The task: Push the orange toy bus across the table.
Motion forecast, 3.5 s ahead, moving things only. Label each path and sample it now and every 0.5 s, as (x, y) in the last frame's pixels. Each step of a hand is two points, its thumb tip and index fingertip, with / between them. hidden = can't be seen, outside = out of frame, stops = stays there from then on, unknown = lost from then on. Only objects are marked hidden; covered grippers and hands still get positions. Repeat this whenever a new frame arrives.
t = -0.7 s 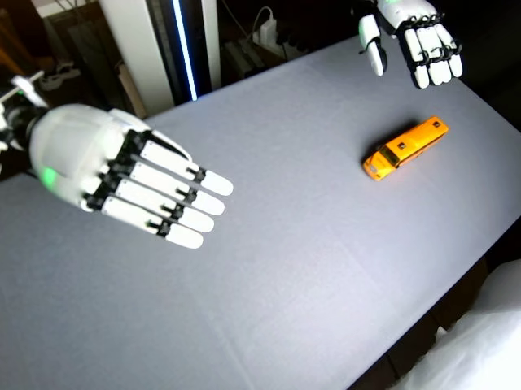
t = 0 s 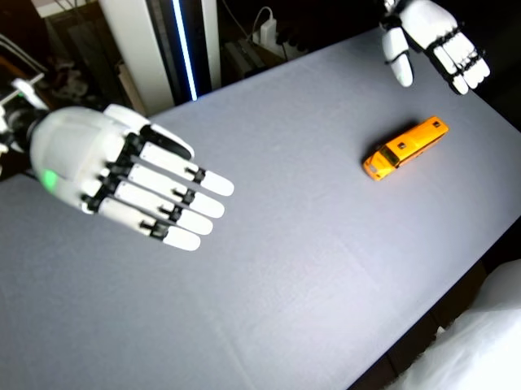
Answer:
orange toy bus: (405, 148) (390, 157) (375, 166) (360, 175) (313, 202) (269, 225) (227, 249) (196, 266)
left hand: (191, 155)/(231, 190) (193, 154)/(232, 190) (195, 152)/(233, 191) (196, 151)/(234, 191) (195, 147)/(234, 186) (192, 143)/(232, 167) (190, 127)/(233, 146) (188, 126)/(231, 145)
right hand: (408, 85)/(464, 93) (396, 97)/(448, 109) (383, 109)/(431, 125) (371, 122)/(415, 141) (370, 93)/(430, 111) (367, 56)/(443, 70) (368, 51)/(439, 55) (367, 52)/(436, 55)

